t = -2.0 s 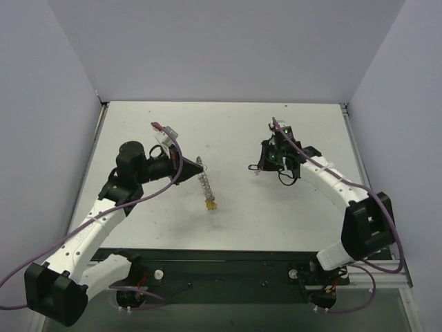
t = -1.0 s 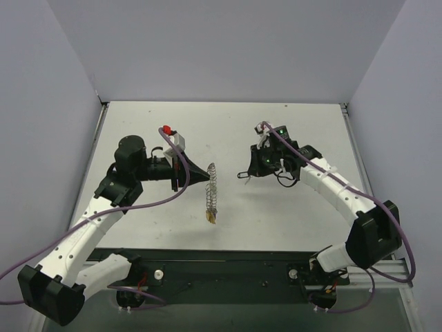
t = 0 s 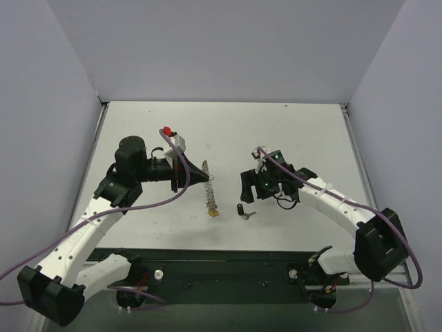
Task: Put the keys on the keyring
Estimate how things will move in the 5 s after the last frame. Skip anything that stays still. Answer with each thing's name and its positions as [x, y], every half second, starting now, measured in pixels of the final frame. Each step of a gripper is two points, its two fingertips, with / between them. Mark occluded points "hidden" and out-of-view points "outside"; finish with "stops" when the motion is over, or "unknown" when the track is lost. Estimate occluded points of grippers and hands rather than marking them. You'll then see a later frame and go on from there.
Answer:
large metal keyring with wire loops and coloured tags: [209, 188] [210, 194] [211, 194] [209, 192] [209, 193] [208, 194] [187, 178] [194, 187] [186, 180] [192, 185] [187, 181]
silver key with black tag: [244, 212] hidden hidden hidden [233, 222] [234, 224] hidden hidden hidden [250, 216] [250, 216]
robot's left gripper: [208, 177]/[208, 177] [208, 178]/[208, 178] [207, 178]/[207, 178] [207, 179]/[207, 179] [207, 178]/[207, 178] [206, 178]/[206, 178] [184, 166]/[184, 166] stops
robot's right gripper: [242, 198]/[256, 193] [234, 218]/[246, 210] [242, 218]/[246, 215] [243, 214]/[243, 214] [238, 200]/[238, 200] [235, 208]/[239, 203] [230, 229]/[238, 218] [227, 214]/[227, 214] [240, 208]/[243, 206] [243, 206]/[254, 200] [250, 209]/[258, 206]

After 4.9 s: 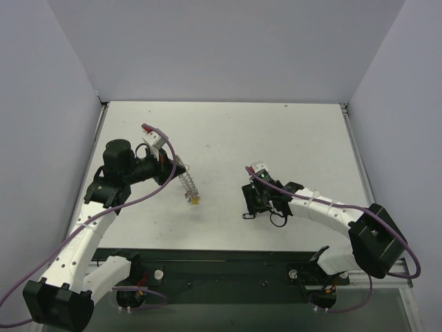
large metal keyring with wire loops and coloured tags: [186, 181] [187, 183] [193, 187] [189, 181] [189, 181] [192, 185] [187, 179] [191, 182] [199, 196] [205, 209] [205, 205]
silver key with black tag: [250, 216] [250, 216] [249, 216] [249, 213] [249, 213] [249, 213] [249, 215] [244, 207] [239, 206] [238, 203] [247, 189]
robot's left gripper: [185, 169]/[185, 169] [185, 169]/[185, 169] [185, 169]/[185, 169] [185, 169]/[185, 169] [185, 169]/[185, 169] [185, 169]/[185, 169] [185, 170]/[185, 170] [186, 170]/[186, 170] [198, 183]/[198, 183] [204, 193]/[204, 193] [203, 188]/[203, 188]
robot's right gripper: [250, 208]/[259, 205] [250, 210]/[256, 209] [253, 214]/[257, 214] [252, 215]/[256, 214] [252, 215]/[255, 214] [252, 212]/[256, 212] [255, 213]/[255, 213] [253, 206]/[253, 206] [240, 204]/[240, 204] [239, 196]/[239, 196] [249, 177]/[249, 177]

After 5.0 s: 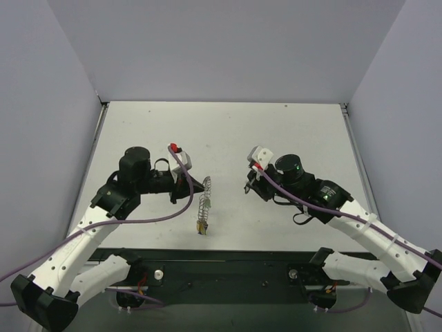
large metal keyring with wire loops and coloured tags: [204, 205] [217, 208] [209, 194] [212, 205] [213, 211] [212, 210] [212, 209] [209, 200] [201, 190] [204, 198] [206, 200]
silver key with black tag: [247, 187] [235, 206] [226, 205] [223, 201] [220, 201] [216, 202] [216, 200] [211, 200] [213, 200] [218, 201] [217, 198]
robot's left gripper: [204, 188]/[204, 188] [213, 194]/[213, 194] [209, 189]/[209, 189] [209, 191]/[209, 191] [209, 194]/[209, 194] [209, 195]/[209, 195] [209, 194]/[209, 194] [209, 195]/[209, 195] [201, 183]/[201, 183] [203, 190]/[203, 190] [207, 193]/[207, 193]
robot's right gripper: [246, 182]/[246, 182] [234, 201]/[234, 201] [225, 201]/[225, 201] [222, 198]/[222, 198] [220, 196]/[220, 196] [213, 198]/[213, 198] [213, 195]/[213, 195] [213, 192]/[213, 192] stops

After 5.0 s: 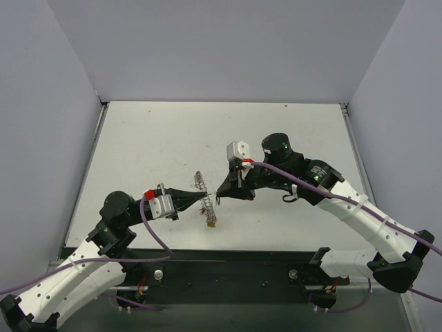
large metal keyring with wire loops and coloured tags: [206, 199] [213, 214] [209, 201] [207, 195] [206, 197] [212, 188] [213, 189] [206, 197] [209, 191] [212, 197] [208, 196]
silver key with black tag: [218, 199] [214, 197] [213, 197] [215, 196] [217, 193] [216, 187] [214, 187] stops
robot's left gripper: [207, 193]/[207, 193] [207, 193]/[207, 193] [206, 192]/[206, 192] [204, 188]/[204, 188] [202, 177]/[202, 177] [208, 181]/[208, 181] [207, 180]/[207, 180] [207, 180]/[207, 180] [207, 181]/[207, 181] [207, 184]/[207, 184] [206, 186]/[206, 186]
robot's right gripper: [216, 192]/[216, 192] [213, 191]/[213, 191] [212, 192]/[212, 192] [211, 193]/[211, 193] [215, 186]/[215, 186] [216, 180]/[216, 180] [212, 181]/[212, 181] stops

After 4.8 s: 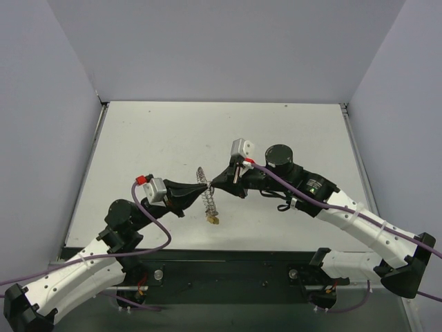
large metal keyring with wire loops and coloured tags: [207, 195] [210, 199] [210, 206] [207, 197] [209, 202] [209, 202] [209, 201] [208, 201] [207, 202] [208, 206] [209, 211]
silver key with black tag: [211, 187] [211, 189] [212, 188] [214, 188] [213, 190] [212, 191] [211, 193] [211, 195] [212, 196] stops
robot's left gripper: [207, 185]/[207, 185] [206, 187]/[206, 187] [203, 190]/[203, 190] [205, 187]/[205, 187] [206, 187]/[206, 187] [206, 187]/[206, 187] [206, 189]/[206, 189] [206, 192]/[206, 192] stops
robot's right gripper: [211, 181]/[211, 181] [211, 182]/[211, 182] [212, 181]/[212, 181] [215, 181]/[215, 181] [213, 183]/[213, 183] [211, 184]/[211, 184] [211, 185]/[211, 185] [211, 187]/[211, 187] [212, 189]/[212, 189] [215, 188]/[215, 188] [217, 188]/[217, 188]

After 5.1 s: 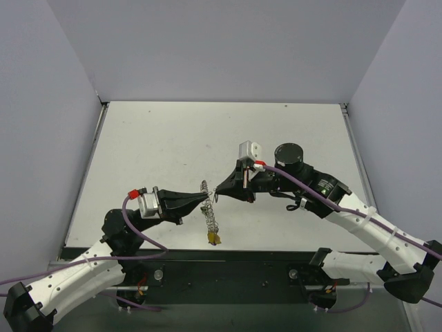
large metal keyring with wire loops and coloured tags: [209, 212] [211, 203] [210, 207] [208, 210] [209, 211] [211, 210] [210, 214] [210, 215] [211, 212] stops

